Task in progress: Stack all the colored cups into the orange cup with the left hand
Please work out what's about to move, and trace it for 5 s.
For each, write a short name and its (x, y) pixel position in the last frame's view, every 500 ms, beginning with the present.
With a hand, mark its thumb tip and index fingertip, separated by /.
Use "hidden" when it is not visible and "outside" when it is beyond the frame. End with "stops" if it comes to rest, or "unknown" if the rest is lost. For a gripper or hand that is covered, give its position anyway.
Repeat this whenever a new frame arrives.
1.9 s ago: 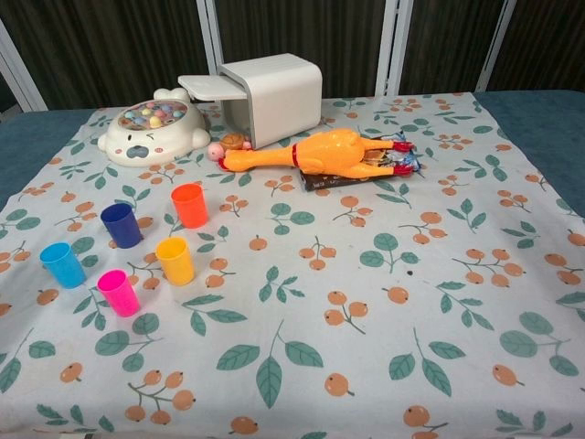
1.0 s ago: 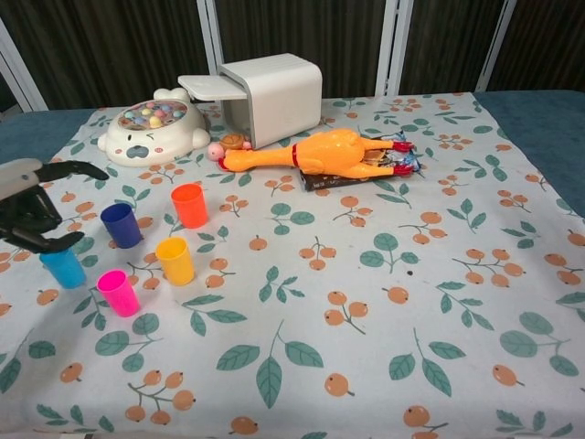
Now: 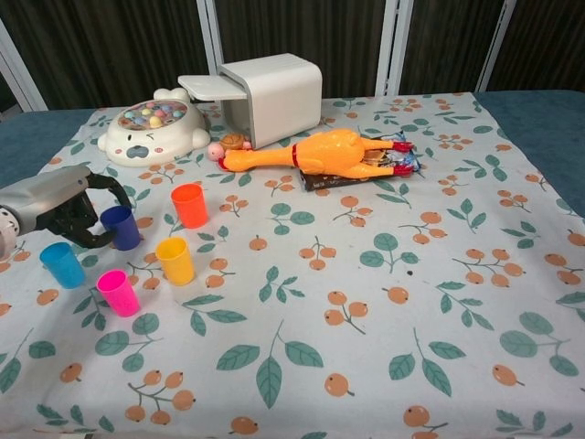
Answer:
dark blue cup: (121, 228) (126, 198) (166, 163) (175, 178) (185, 197) (189, 204) stops
yellow cup: (175, 261) (175, 261) (175, 261) (175, 261) (175, 261) (175, 261) (175, 261) (175, 261) (177, 261) (172, 181) (176, 165)
robot hand: (115, 232)/(129, 208) (121, 202)/(132, 178) (161, 166)/(170, 141) (171, 184)/(179, 158) (177, 193)/(190, 138) (193, 229)/(212, 172) (191, 259)/(212, 215) (171, 269)/(188, 236) (169, 269)/(184, 240) (166, 188)/(176, 159) (171, 170)/(178, 144)

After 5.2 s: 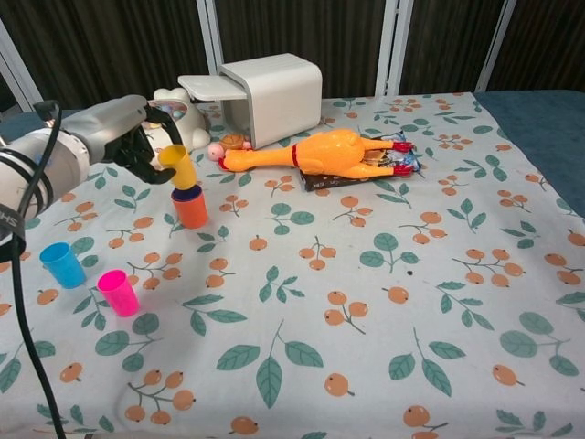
yellow cup: (178, 167) (185, 176) (189, 189) (189, 203) stops
light blue cup: (63, 265) (63, 265) (63, 265) (63, 265) (63, 265) (63, 265) (63, 265) (68, 252) (110, 191) (176, 164) (183, 175)
robot hand: (174, 171)/(180, 146) (181, 180)/(186, 155) (182, 189)/(191, 153) (131, 215)/(151, 152) (60, 260)/(91, 207) (52, 273)/(76, 236) (57, 273)/(75, 246) (67, 258)/(79, 236) (108, 196)/(118, 175) (177, 168)/(183, 149) (185, 176)/(191, 152)

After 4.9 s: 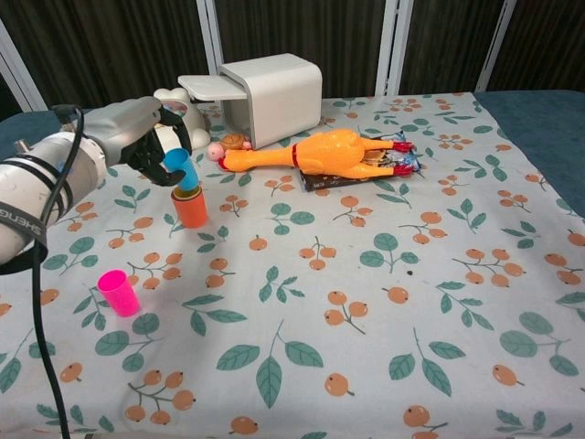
light blue cup: (182, 170) (186, 193) (189, 200) stops
pink cup: (119, 293) (119, 293) (119, 293) (119, 293) (119, 293) (119, 293) (120, 294) (124, 296) (123, 298) (117, 277) (141, 178)
robot hand: (184, 173)/(189, 154) (188, 187)/(198, 145) (172, 195)/(190, 133) (110, 266)/(149, 196) (96, 309)/(132, 252) (102, 308)/(128, 268) (106, 306)/(123, 276) (114, 307)/(129, 278) (114, 308)/(128, 279) (107, 287)/(121, 257) (133, 186)/(137, 157)

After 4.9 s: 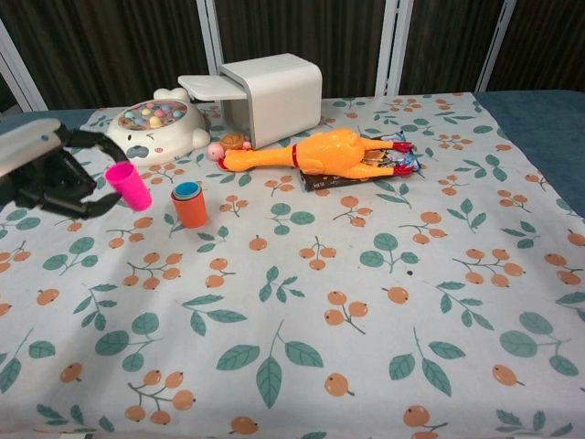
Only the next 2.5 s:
pink cup: (129, 186) (189, 146) (185, 166) (187, 186) (188, 198) (188, 198)
robot hand: (120, 195)/(126, 165) (184, 153)/(182, 126) (179, 170)/(179, 147) (173, 186)/(176, 151) (136, 195)/(146, 138) (86, 195)/(104, 116)

